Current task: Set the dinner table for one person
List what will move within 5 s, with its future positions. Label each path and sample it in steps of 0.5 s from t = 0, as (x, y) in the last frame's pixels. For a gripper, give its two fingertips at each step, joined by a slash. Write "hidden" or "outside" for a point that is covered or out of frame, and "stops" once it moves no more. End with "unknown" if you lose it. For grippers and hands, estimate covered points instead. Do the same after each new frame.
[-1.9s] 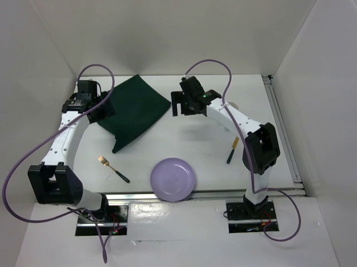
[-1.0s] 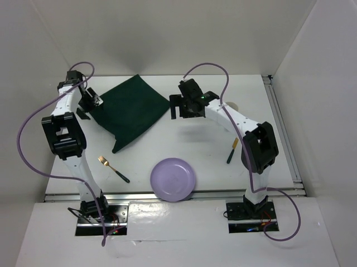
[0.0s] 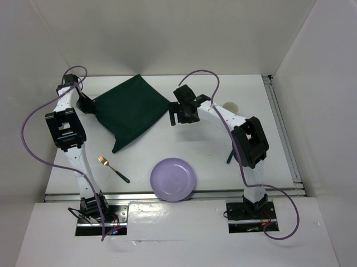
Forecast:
dark green cloth placemat: (132, 110) (128, 110) (155, 123) (174, 131) (174, 131) (174, 131) (174, 130) (169, 110) (157, 106) (163, 94) (168, 84)
robot's left gripper: (95, 112)/(95, 112) (101, 87)/(101, 87) (178, 112)/(186, 114) (125, 118)/(137, 114) (120, 154)/(134, 147) (127, 157)/(137, 151) (132, 153)/(132, 153) (123, 104)/(123, 104) (104, 78)/(104, 78) (115, 67)/(115, 67) (121, 70)/(121, 70)
robot's right gripper: (173, 124)/(188, 122) (174, 122)/(189, 120) (194, 126)/(211, 128) (204, 131)/(219, 136) (207, 150)/(218, 161) (212, 159)/(221, 172) (215, 161)/(218, 165) (213, 112)/(213, 112) (214, 87)/(214, 87) (213, 60)/(213, 60) (216, 69)/(216, 69)

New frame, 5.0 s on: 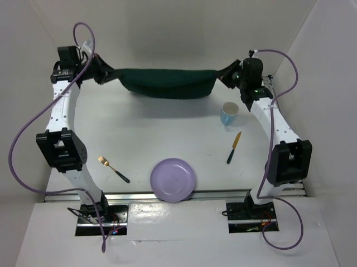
dark green cloth placemat: (168, 83) (169, 124) (169, 127) (169, 127) (169, 127) (169, 126) (170, 122) (169, 116) stops
robot's left gripper: (122, 74)/(122, 74) (114, 119)/(125, 109) (117, 112)/(126, 106) (118, 116)/(129, 110) (122, 115)/(130, 110) (126, 112)/(126, 112) (127, 99)/(127, 99) (130, 88)/(130, 88) (122, 95)/(135, 89) (139, 115)/(139, 115) (142, 132)/(142, 132)
robot's right gripper: (216, 73)/(216, 73) (213, 113)/(224, 120) (204, 102)/(204, 102) (199, 101)/(207, 102) (201, 100)/(210, 101) (205, 102)/(205, 102) (207, 94)/(207, 94) (208, 88)/(208, 88) (201, 91)/(213, 92) (195, 113)/(195, 113) (196, 132)/(196, 132)

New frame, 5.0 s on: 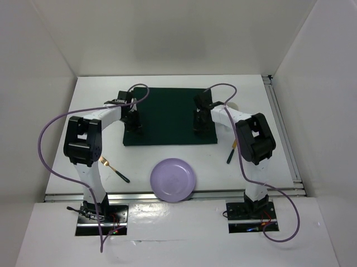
purple plate: (173, 179) (173, 179) (173, 179) (173, 179) (172, 172) (167, 110) stops
gold fork with green handle: (114, 169) (114, 169) (114, 169) (114, 169) (114, 169) (114, 169) (114, 169) (114, 169) (114, 169) (116, 159) (130, 111)
robot's left gripper: (142, 133)/(142, 133) (139, 131)/(145, 129) (120, 112)/(136, 107) (114, 127)/(130, 120) (112, 128)/(128, 121) (104, 149)/(117, 139) (111, 166)/(123, 155) (113, 167)/(124, 157) (116, 178)/(124, 168) (114, 167)/(114, 167) (130, 111)/(130, 111)
robot's right gripper: (196, 133)/(196, 133) (195, 129)/(196, 129) (186, 141)/(200, 141) (188, 180)/(200, 179) (193, 172)/(193, 172) (186, 111)/(186, 111) (183, 113)/(185, 114) (181, 103)/(193, 106) (188, 95)/(200, 97) (190, 99)/(202, 102) (216, 104)/(229, 108)

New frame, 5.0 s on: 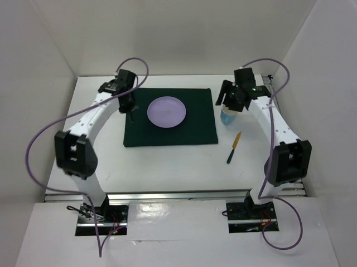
gold fork with green handle: (130, 109) (137, 116) (138, 119) stops
gold knife with green handle: (234, 147) (234, 147) (234, 147) (235, 142) (236, 109) (198, 105) (198, 117) stops
light blue mug: (229, 113) (229, 113) (229, 113) (229, 113) (229, 113) (229, 113) (229, 113) (229, 113) (229, 113) (222, 105) (204, 87)
robot's left gripper: (130, 111)/(130, 111) (138, 120)/(138, 120) (133, 124)/(146, 123) (130, 107)/(145, 106) (128, 102)/(143, 99) (125, 103)/(141, 100) (126, 107)/(141, 104) (126, 107)/(142, 104) (128, 110)/(143, 107) (129, 113)/(143, 111) (128, 120)/(143, 117)
robot's right gripper: (216, 104)/(229, 108) (227, 140)/(240, 147) (227, 155)/(236, 160) (230, 153)/(231, 154) (233, 113)/(235, 114) (197, 116)/(199, 116) (197, 125)/(201, 126) (219, 90)/(233, 95) (231, 110)/(242, 114) (234, 100)/(235, 100) (211, 88)/(212, 88)

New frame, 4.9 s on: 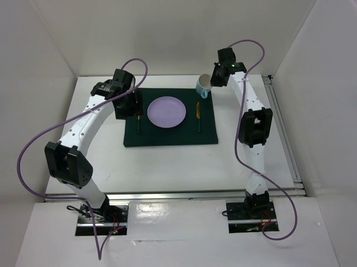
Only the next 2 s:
robot's left gripper: (129, 119)/(143, 116) (128, 122)/(142, 120) (127, 122)/(141, 120) (125, 121)/(140, 119) (123, 110)/(138, 107)
robot's right gripper: (213, 84)/(213, 84) (210, 91)/(211, 92) (204, 87)/(212, 90) (199, 76)/(214, 82) (251, 91)/(270, 100)

